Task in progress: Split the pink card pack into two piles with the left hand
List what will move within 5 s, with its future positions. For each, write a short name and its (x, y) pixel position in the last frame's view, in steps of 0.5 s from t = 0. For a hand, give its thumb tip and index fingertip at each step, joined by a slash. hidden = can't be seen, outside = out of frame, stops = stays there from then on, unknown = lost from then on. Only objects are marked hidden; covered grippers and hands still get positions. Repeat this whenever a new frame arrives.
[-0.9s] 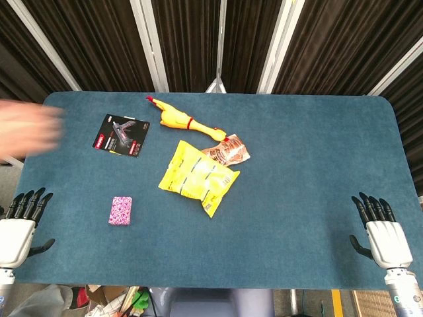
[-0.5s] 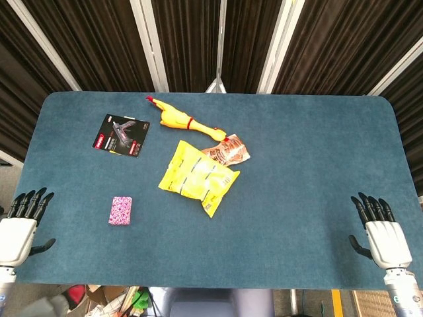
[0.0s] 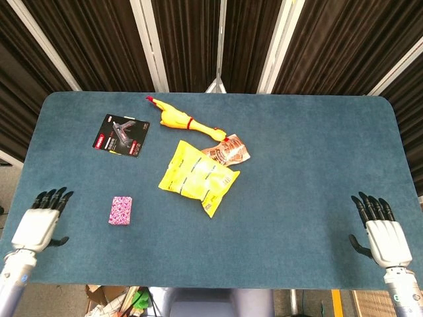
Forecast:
pink patterned card pile: (120, 210) (120, 210) (120, 210) (123, 208) (119, 202) (105, 203) (97, 208) (96, 209) hidden (96, 209) (96, 209)
left robot hand: (68, 238)/(73, 192) (95, 231)/(102, 188) (112, 226)/(121, 187) (117, 225)/(124, 192) (114, 219)/(121, 185) (101, 219)/(106, 186) (91, 225)/(96, 191) (93, 225)/(99, 186) (110, 228)/(117, 188) (120, 227)/(126, 189) (120, 226)/(126, 191)

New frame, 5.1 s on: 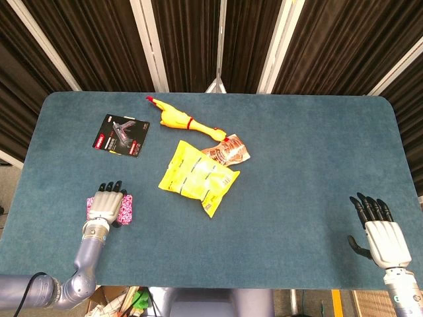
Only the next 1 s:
pink patterned card pile: (122, 209) (124, 207) (139, 207)
left robot hand: (120, 225)/(126, 192) (122, 224)/(128, 190) (135, 223)/(143, 190)

